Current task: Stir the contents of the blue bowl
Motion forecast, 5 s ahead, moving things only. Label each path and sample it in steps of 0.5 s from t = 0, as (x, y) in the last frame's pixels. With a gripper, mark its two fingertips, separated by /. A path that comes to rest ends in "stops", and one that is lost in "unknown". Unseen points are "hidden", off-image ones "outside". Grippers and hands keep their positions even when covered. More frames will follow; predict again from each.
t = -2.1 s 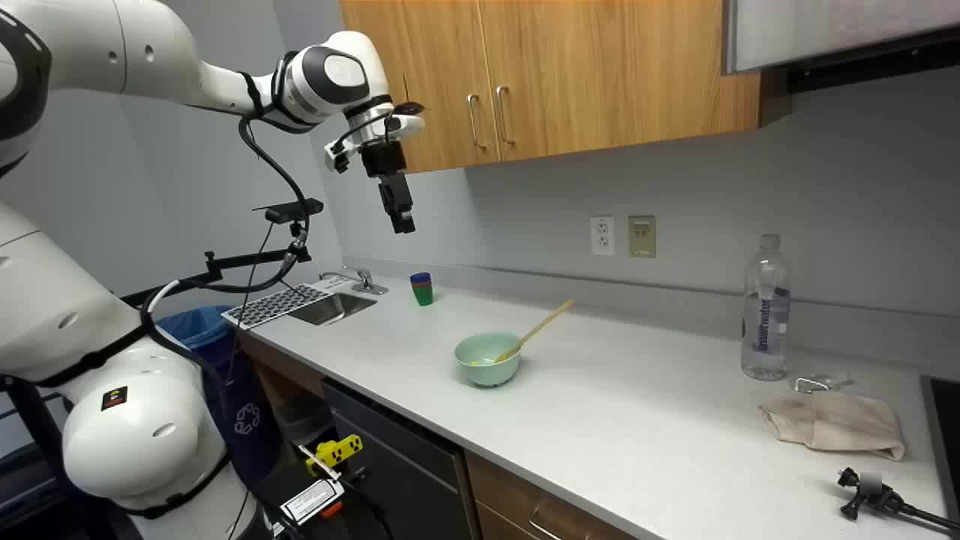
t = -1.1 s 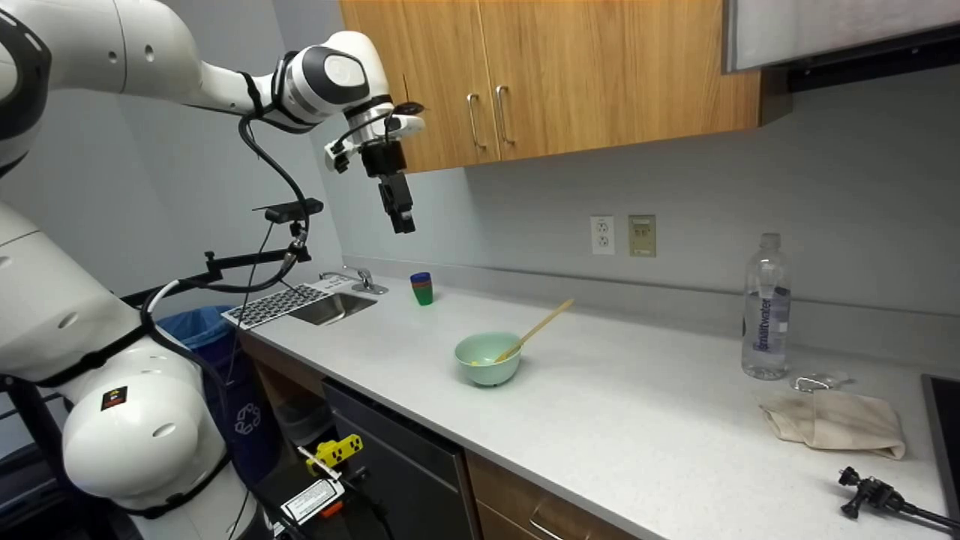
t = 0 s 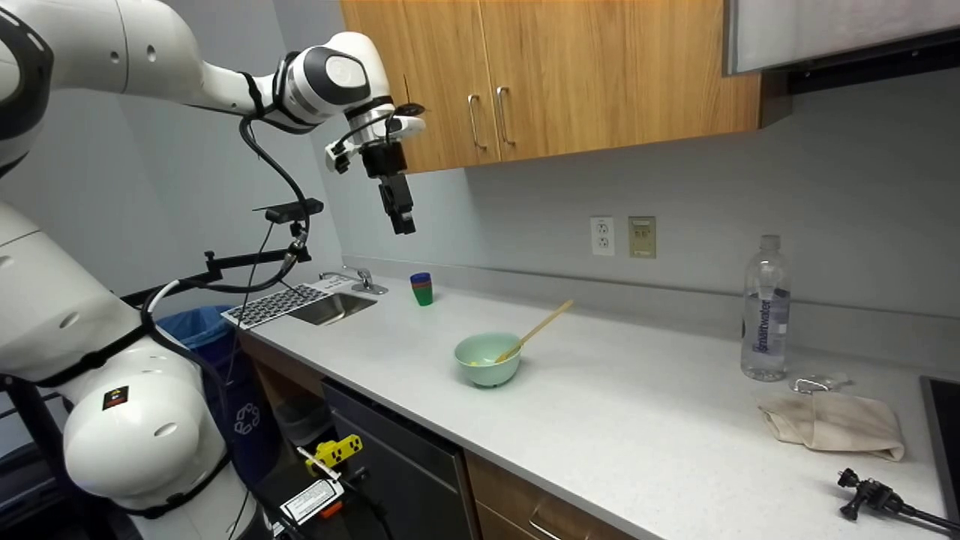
gripper: (412, 232)/(403, 232) (411, 233)/(403, 233) (411, 233)/(403, 233) (421, 247)/(416, 246) (457, 268)/(455, 264) (460, 267)/(459, 262) (489, 302)/(493, 290) (511, 317)/(515, 302) (513, 318)/(517, 303) (531, 323)/(533, 303) (534, 322)/(536, 302)

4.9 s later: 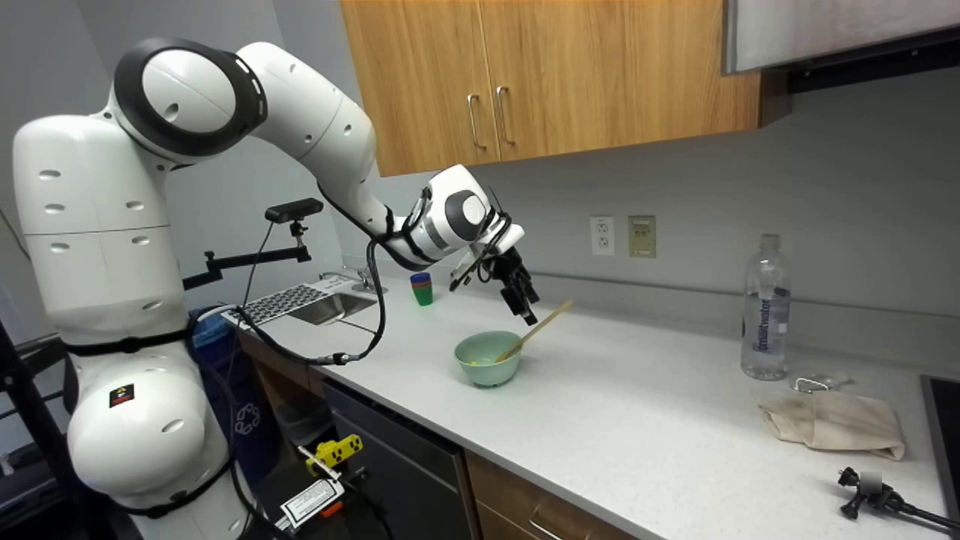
wooden spoon: (528, 336) (528, 336) (527, 334) (527, 332) (526, 329) (525, 321) (520, 318) (508, 320) stops
gripper: (534, 322)/(536, 302) (542, 323)/(544, 302) (557, 321)/(559, 299) (568, 320)/(570, 309) (570, 311)/(570, 309) (563, 301)/(563, 299) (550, 293)/(550, 291) (532, 307)/(532, 306) (525, 325)/(526, 324) (534, 322)/(534, 320) (532, 307)/(532, 305)

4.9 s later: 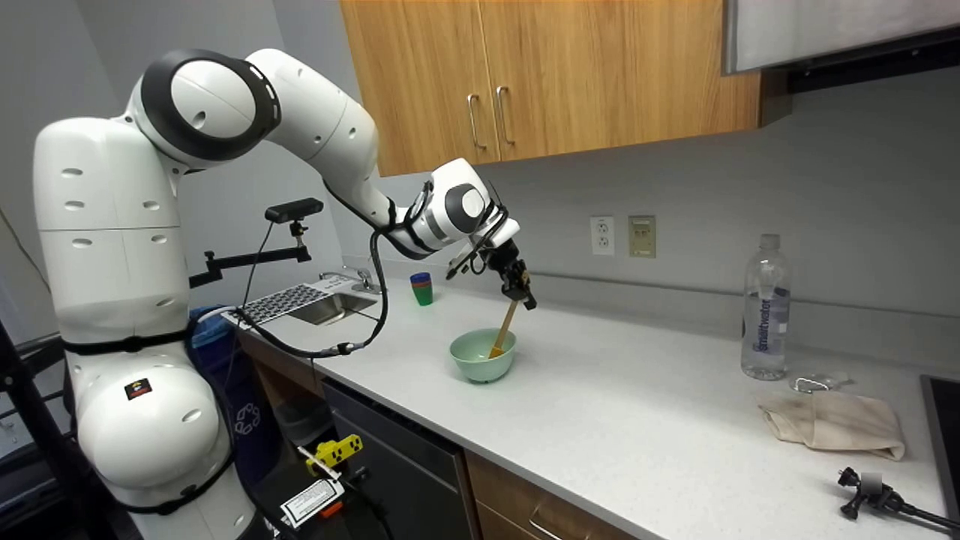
wooden spoon: (509, 318) (498, 320) (499, 328) (505, 325) (501, 323) (491, 327) (497, 331) (502, 327) (500, 326) (503, 330) (504, 333)
gripper: (533, 307)/(533, 305) (521, 314)/(521, 312) (529, 321)/(529, 319) (540, 310)/(540, 308) (532, 311)/(533, 309) (517, 322)/(518, 320) (532, 324)/(532, 322) (542, 309)/(542, 307) (533, 312)/(534, 309) (524, 331)/(525, 329) (543, 328)/(544, 326)

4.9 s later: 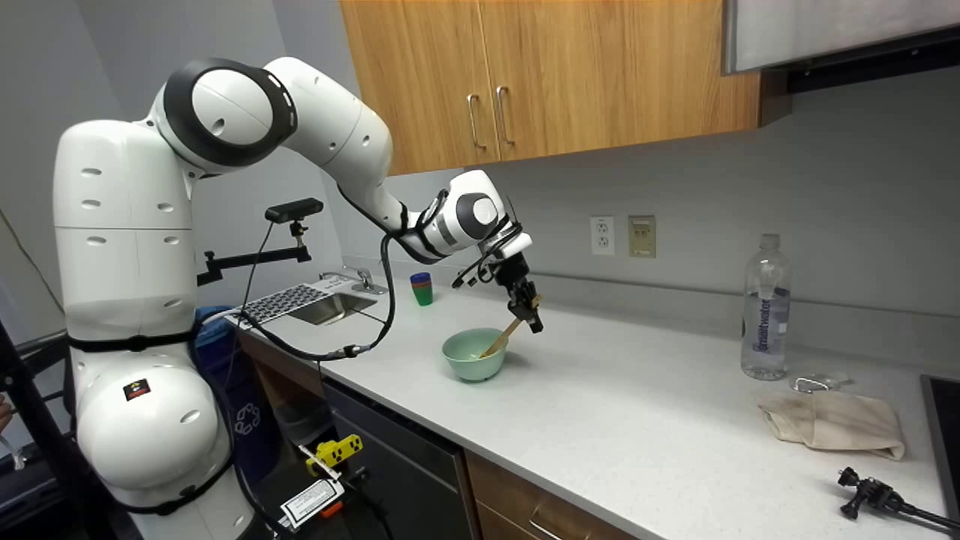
gripper: (539, 331)/(540, 329) (544, 316)/(545, 314) (530, 317)/(531, 315) (514, 342)/(515, 341) (531, 339)/(531, 337) (539, 319)/(540, 317) (537, 316)/(538, 314) (529, 328)/(529, 327) (543, 324)/(544, 323) (553, 305)/(554, 303) (541, 307)/(542, 305)

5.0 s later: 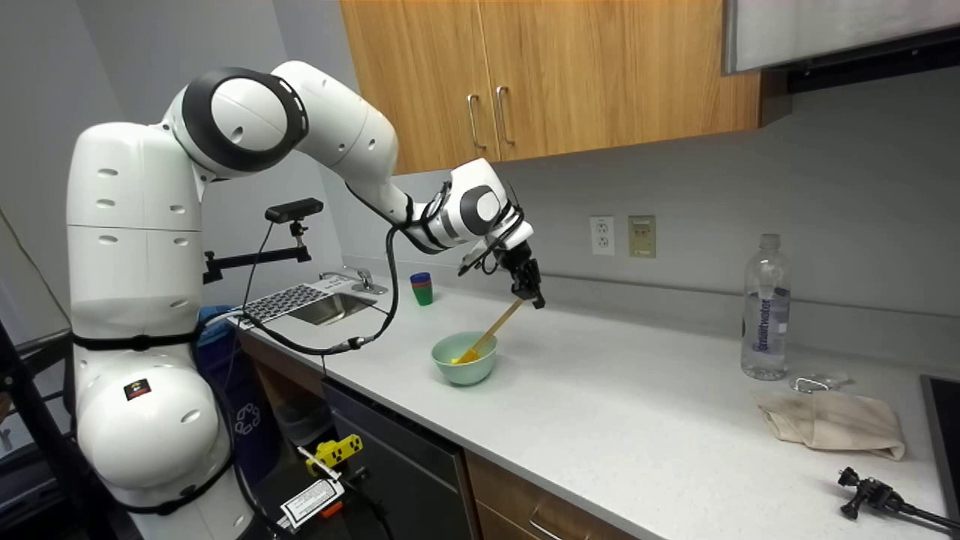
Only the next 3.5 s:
gripper: (541, 307)/(542, 305) (524, 322)/(524, 320) (524, 327)/(527, 319) (517, 312)/(523, 298) (510, 287)/(513, 274) (492, 266)/(490, 253) (475, 244)/(472, 230) (477, 247)/(474, 234)

